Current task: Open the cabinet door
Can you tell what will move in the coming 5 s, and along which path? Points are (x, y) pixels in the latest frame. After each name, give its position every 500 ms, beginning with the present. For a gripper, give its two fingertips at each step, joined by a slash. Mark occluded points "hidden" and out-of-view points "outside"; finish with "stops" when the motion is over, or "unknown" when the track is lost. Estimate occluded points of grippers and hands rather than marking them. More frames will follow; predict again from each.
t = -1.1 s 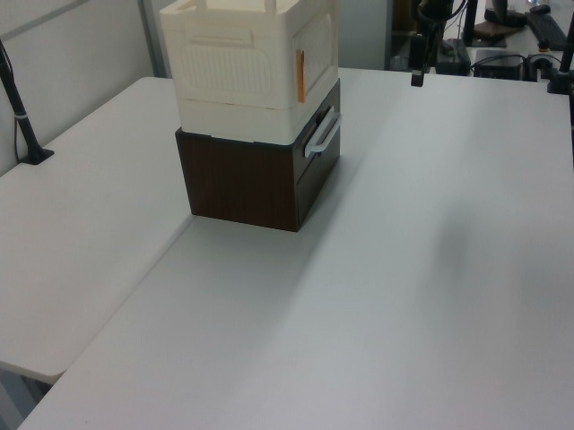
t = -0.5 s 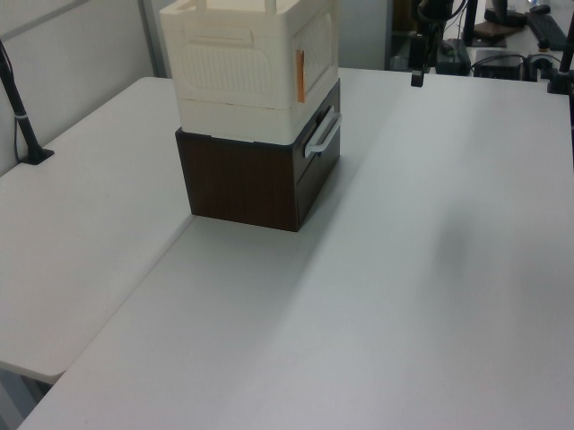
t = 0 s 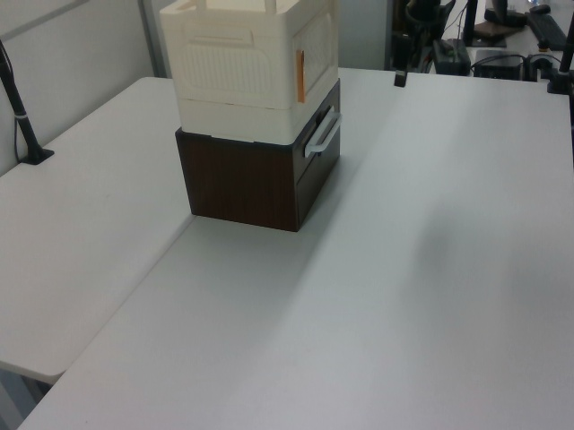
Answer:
cream cabinet door with orange handle: (313, 56) (313, 56) (313, 56) (313, 56) (313, 56) (313, 56) (313, 56) (314, 56) (315, 56) (329, 58) (343, 57)
gripper: (411, 68)/(399, 86) (362, 58)/(348, 74) (334, 55)/(319, 70) (319, 47)/(305, 63) (312, 53)/(300, 69) (306, 61)/(297, 74) (304, 64)/(297, 75) (301, 68)/(299, 71) (305, 70)/(303, 74) (338, 70)/(335, 77) (394, 31)/(387, 52)

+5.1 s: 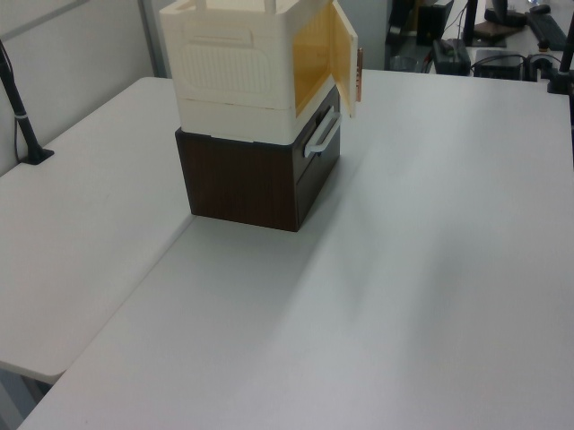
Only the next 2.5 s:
cream cabinet door with orange handle: (345, 57) (348, 56) (349, 56) (368, 50) (390, 36) (392, 30)
gripper: (399, 23)/(391, 44) outside/(363, 11) (337, 31)/(328, 51) (368, 40)/(363, 62) (383, 49)/(380, 71) (401, 66)/(395, 87)

